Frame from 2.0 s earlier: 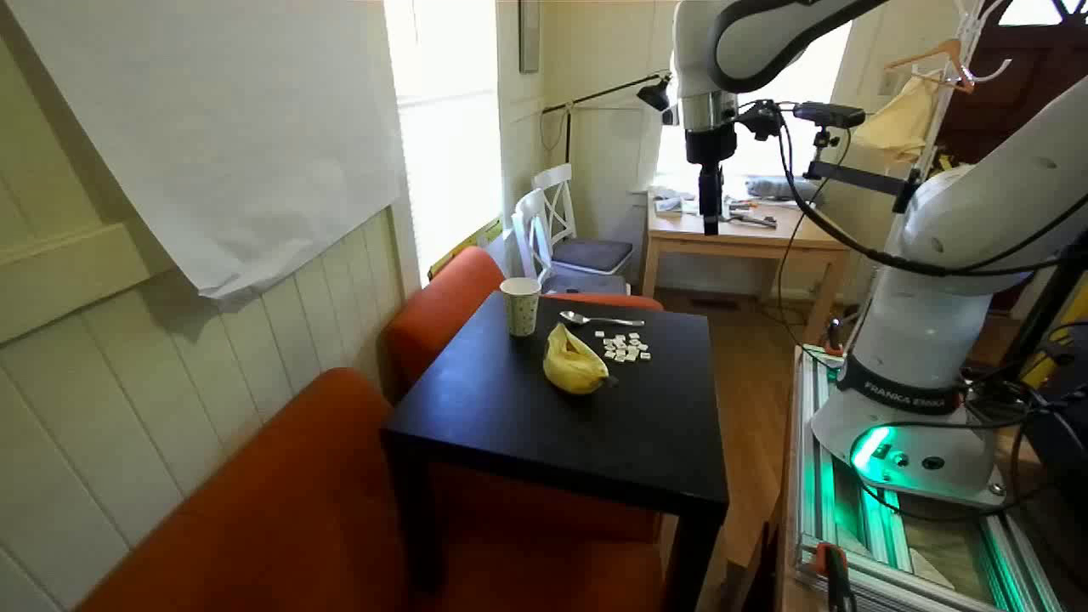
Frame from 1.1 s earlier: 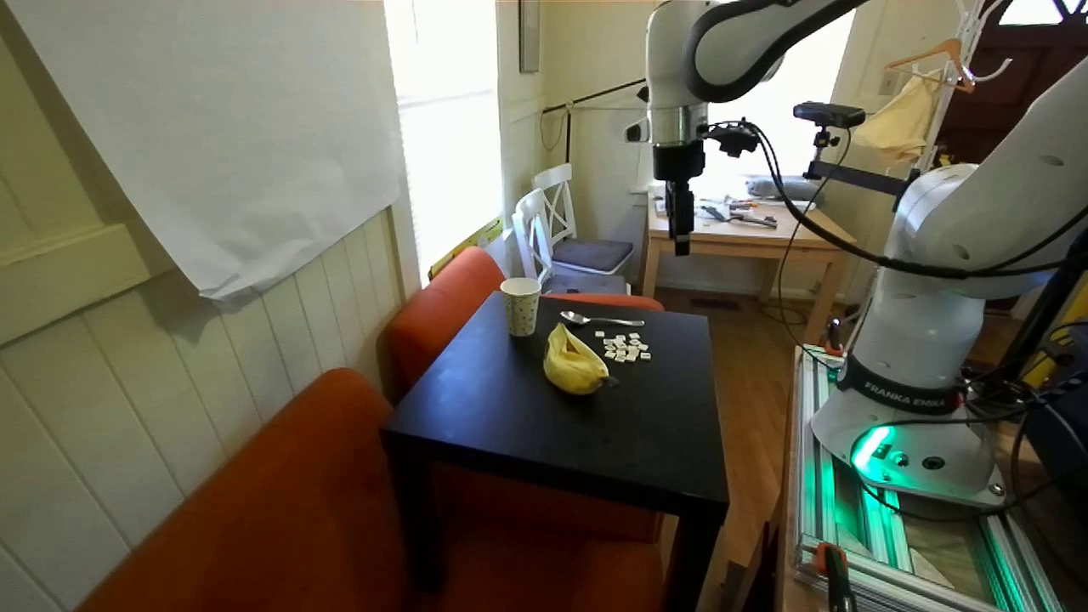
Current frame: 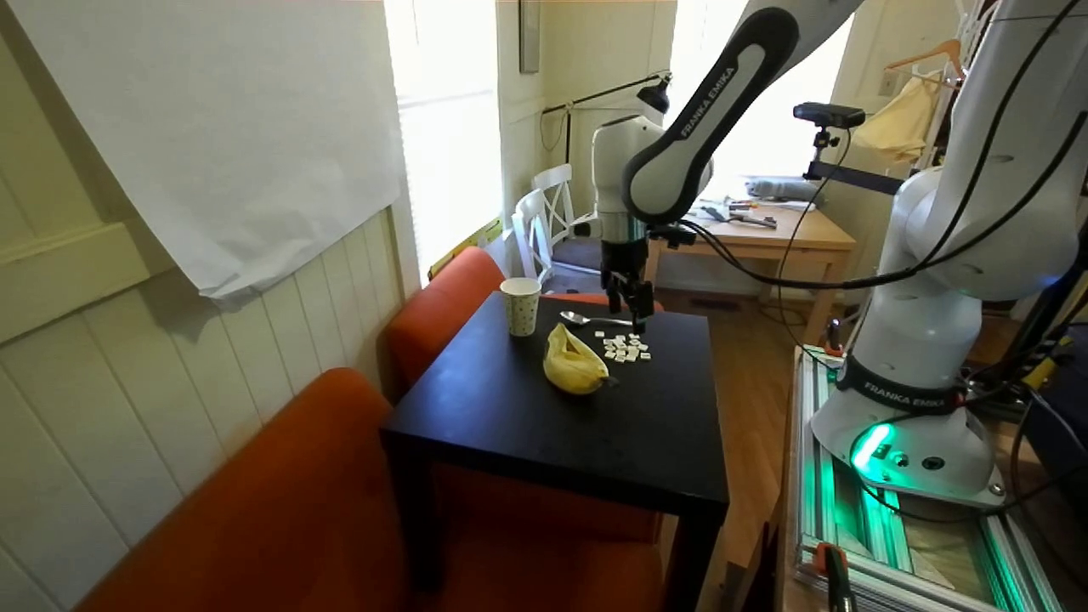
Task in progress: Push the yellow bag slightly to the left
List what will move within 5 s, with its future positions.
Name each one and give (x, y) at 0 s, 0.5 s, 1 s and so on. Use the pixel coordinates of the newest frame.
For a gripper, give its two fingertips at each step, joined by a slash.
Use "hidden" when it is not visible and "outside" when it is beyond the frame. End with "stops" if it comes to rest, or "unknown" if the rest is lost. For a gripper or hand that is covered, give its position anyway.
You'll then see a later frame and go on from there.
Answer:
yellow banana-shaped bag: (575, 364) (575, 364) (575, 364) (575, 364) (573, 364) (574, 364) (575, 364) (569, 364) (557, 365) (545, 365) (524, 364)
gripper: (615, 313)/(637, 332) (602, 316)/(623, 337) (601, 332)/(614, 345) (599, 356)/(600, 357) (595, 362)/(595, 362) (597, 349)/(597, 349) (605, 352)/(605, 352) (599, 366)/(599, 366) (590, 376)/(590, 376) (568, 379)/(568, 379) (540, 376)/(540, 377)

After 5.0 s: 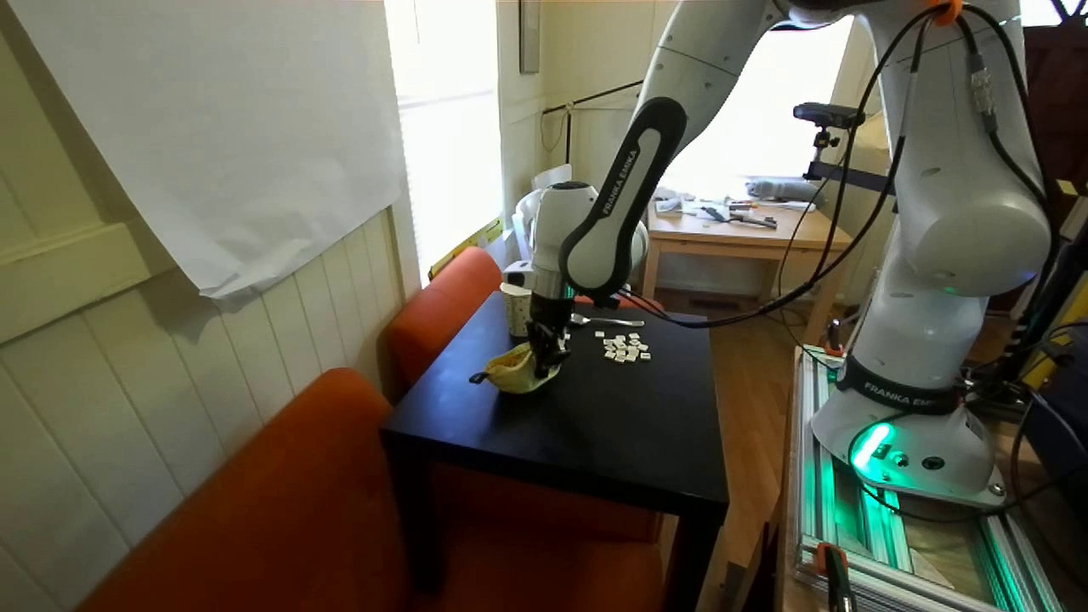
yellow banana-shaped bag: (524, 364) (512, 359) (507, 357) (505, 357) (505, 357) (504, 357) (503, 357) (498, 355) stops
gripper: (540, 376)/(540, 377) (523, 372)/(523, 373) (511, 370)/(511, 370) (539, 373)/(539, 373) (559, 358)/(559, 358) (559, 363)/(559, 364) (534, 365)/(534, 365) (520, 354)/(521, 354) (510, 350)/(510, 350) (528, 343)/(528, 344) (574, 309)/(574, 309)

